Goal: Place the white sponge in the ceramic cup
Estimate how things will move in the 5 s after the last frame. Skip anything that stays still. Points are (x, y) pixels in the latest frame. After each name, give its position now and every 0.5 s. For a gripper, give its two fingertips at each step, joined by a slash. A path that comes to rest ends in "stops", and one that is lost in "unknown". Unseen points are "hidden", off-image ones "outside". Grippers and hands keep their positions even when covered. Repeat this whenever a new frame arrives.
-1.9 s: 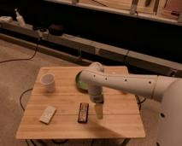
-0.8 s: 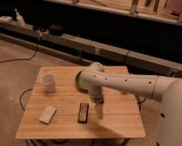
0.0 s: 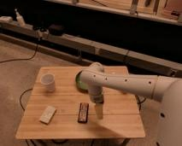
robot's right gripper: (101, 119)/(98, 102) (101, 119)/(98, 102) (101, 118)/(98, 101) (97, 110)/(91, 92) (94, 108)/(88, 90) (81, 106)/(74, 88) (74, 108)/(66, 89) (69, 111)/(60, 93) (62, 112)/(55, 95) (59, 112)/(52, 95) (62, 115)/(54, 99)

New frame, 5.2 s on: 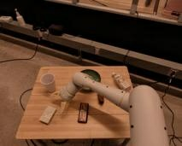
white sponge: (48, 115) (48, 115) (48, 115) (50, 112) (53, 109) (58, 105) (72, 100) (74, 92) (73, 84) (69, 78) (66, 76)
robot's right gripper: (61, 114)/(53, 98) (58, 114)/(51, 99) (56, 116)/(47, 101) (53, 117)/(45, 106) (52, 112)/(50, 109) (61, 101)/(61, 100) (77, 99)/(76, 97) (79, 89)/(79, 87) (78, 81)/(78, 80) (73, 75)/(73, 73) (71, 74)/(71, 73)

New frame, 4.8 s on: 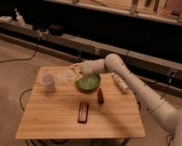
white sponge: (66, 76) (67, 76) (57, 71) (59, 69) (57, 70) (56, 71) (56, 70) (54, 71) (50, 73) (50, 73) (49, 75)
robot's right gripper: (72, 74)/(72, 73) (71, 74)/(71, 72) (63, 69)/(63, 68) (65, 68)/(65, 67) (62, 69)/(62, 68) (59, 68)/(59, 67) (59, 68)/(59, 67) (58, 72)/(58, 71) (54, 71)/(54, 70) (53, 74)/(52, 67) (53, 79)/(50, 66)

